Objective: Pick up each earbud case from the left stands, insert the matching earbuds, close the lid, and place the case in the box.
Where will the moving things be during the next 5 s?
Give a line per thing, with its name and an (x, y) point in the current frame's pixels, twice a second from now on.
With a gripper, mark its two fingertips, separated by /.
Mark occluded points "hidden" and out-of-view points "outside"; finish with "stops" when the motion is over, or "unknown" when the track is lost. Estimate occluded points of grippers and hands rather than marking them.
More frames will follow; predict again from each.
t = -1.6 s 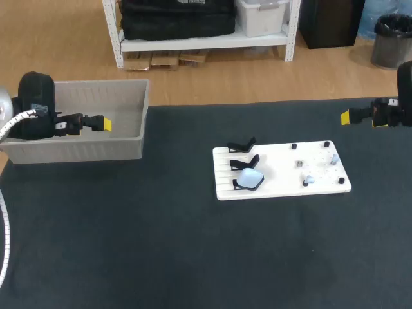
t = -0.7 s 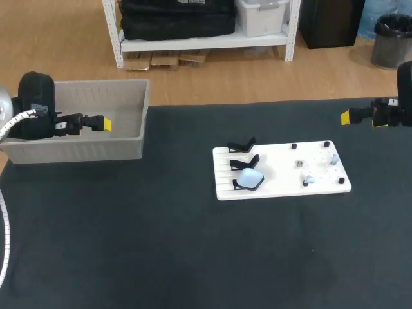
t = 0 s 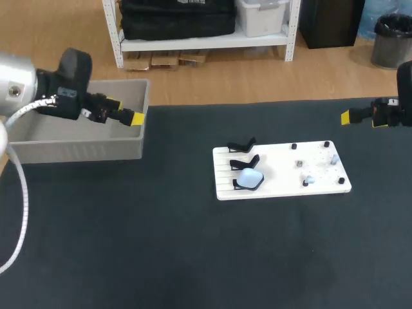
light blue earbud case: (250, 178) (250, 178) (250, 178) (250, 178) (250, 178) (250, 178) (250, 178) (250, 178) (250, 178) (250, 169) (250, 159)
robot's left gripper: (120, 106)/(141, 119) (162, 110)/(168, 135) (197, 131)/(196, 158) (215, 155)/(215, 184) (226, 165)/(227, 186) (235, 168)/(235, 185) (241, 172)/(242, 186) (245, 173)/(246, 185) (246, 172)/(248, 185) (247, 176)/(248, 184) (248, 164)/(248, 172)

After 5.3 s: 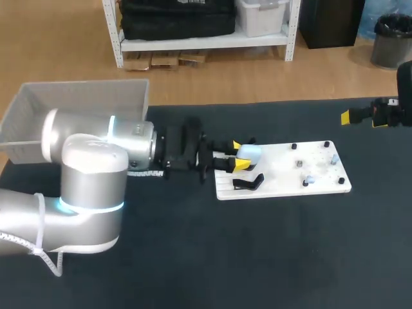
light blue earbud case: (249, 154) (248, 155) (250, 153) (259, 162) (267, 162) stops
robot's left gripper: (248, 153)/(249, 162) (247, 154)/(248, 163) (249, 152)/(250, 160) (258, 161)/(259, 170) (266, 161)/(267, 169) stops
robot's right gripper: (344, 122)/(373, 124) (344, 122)/(373, 124) (342, 123)/(371, 125) (336, 140)/(364, 141) (328, 164)/(356, 159) (306, 174)/(335, 169) (286, 182)/(317, 179) (275, 178)/(306, 177) (272, 173)/(302, 173) (271, 172)/(302, 173) (272, 168)/(302, 170)

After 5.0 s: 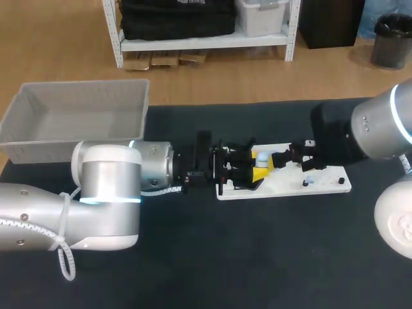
light blue earbud: hidden (335, 159) (335, 159) (335, 159) (335, 159) (335, 159) (335, 159) (336, 159) (338, 158) (338, 158) (342, 150)
robot's right gripper: (272, 168)/(302, 170) (276, 152)/(307, 151) (320, 143)/(351, 131) (335, 158)/(363, 144) (330, 160)/(347, 153) (327, 163)/(344, 157) (330, 163)/(345, 158) (332, 163)/(344, 159) (334, 163)/(343, 160) (336, 162)/(342, 160) (339, 154)/(346, 152)

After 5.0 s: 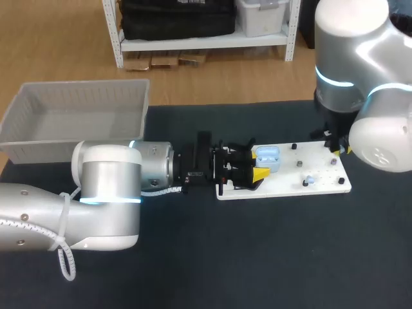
light blue earbud: (342, 150) (343, 140) (331, 142) (319, 143) (305, 146) (294, 147) (290, 150) (285, 151) (281, 152) (276, 154) (276, 155)
robot's right gripper: (339, 154)/(346, 152) (340, 146)/(348, 144) (325, 145)/(333, 144) (317, 152)/(326, 152) (298, 153)/(306, 154) (292, 148)/(300, 149) (289, 153)/(297, 155) (285, 154)/(292, 156) (281, 155)/(288, 157) (276, 157)/(284, 159) (274, 157)/(281, 159)

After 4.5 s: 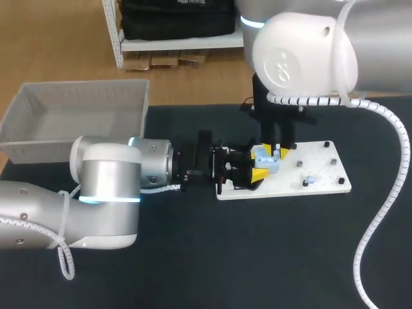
robot's right gripper: (276, 157)/(284, 159) (274, 157)/(281, 159) (274, 158)/(281, 159) (274, 158)/(282, 159) (275, 159)/(282, 160) (275, 160)/(282, 161) (273, 160)/(280, 162) (269, 156)/(280, 158) (287, 146)/(306, 150) (319, 150)/(339, 156) (319, 158)/(337, 166)

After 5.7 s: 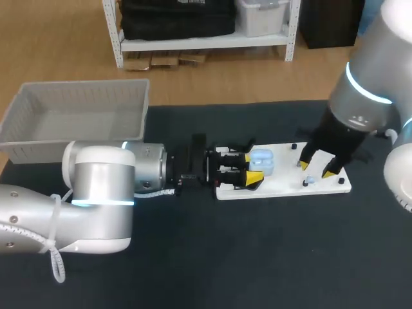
light blue earbud: (310, 180) (310, 180) (310, 180) (310, 180) (310, 180) (310, 180) (310, 181) (313, 173) (314, 159) (305, 148) (294, 146)
robot's right gripper: (307, 170)/(323, 176) (304, 176)/(320, 182) (307, 178)/(322, 182) (306, 181)/(320, 184) (305, 182)/(318, 184) (306, 182)/(317, 184) (307, 183)/(314, 184) (311, 177)/(318, 178) (313, 160)/(321, 160) (302, 149)/(310, 148) (294, 144)/(301, 142)

